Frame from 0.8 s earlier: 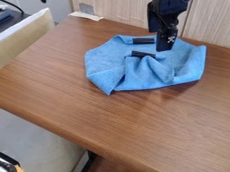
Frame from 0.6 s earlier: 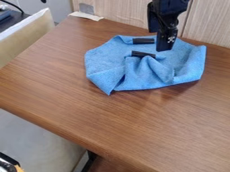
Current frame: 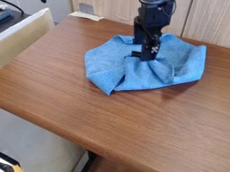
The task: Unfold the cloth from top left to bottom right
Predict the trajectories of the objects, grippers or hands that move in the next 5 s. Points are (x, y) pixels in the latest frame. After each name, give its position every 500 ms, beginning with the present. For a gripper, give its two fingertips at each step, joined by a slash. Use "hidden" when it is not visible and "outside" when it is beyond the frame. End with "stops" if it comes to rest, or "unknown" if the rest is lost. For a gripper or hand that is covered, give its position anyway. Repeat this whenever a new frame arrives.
blue cloth: (146, 64) (146, 63) (146, 63) (146, 63) (146, 64) (147, 66) (148, 71) (149, 82) (149, 84) stops
black robot gripper: (147, 60)/(138, 44) (137, 60)/(129, 46) (134, 60)/(129, 50) (132, 60)/(130, 54) (142, 65)/(140, 61) (154, 71)/(152, 68) (161, 90)/(159, 86) (159, 128)/(157, 121) (163, 135)/(159, 116) (169, 131)/(164, 100) (178, 117)/(173, 86)

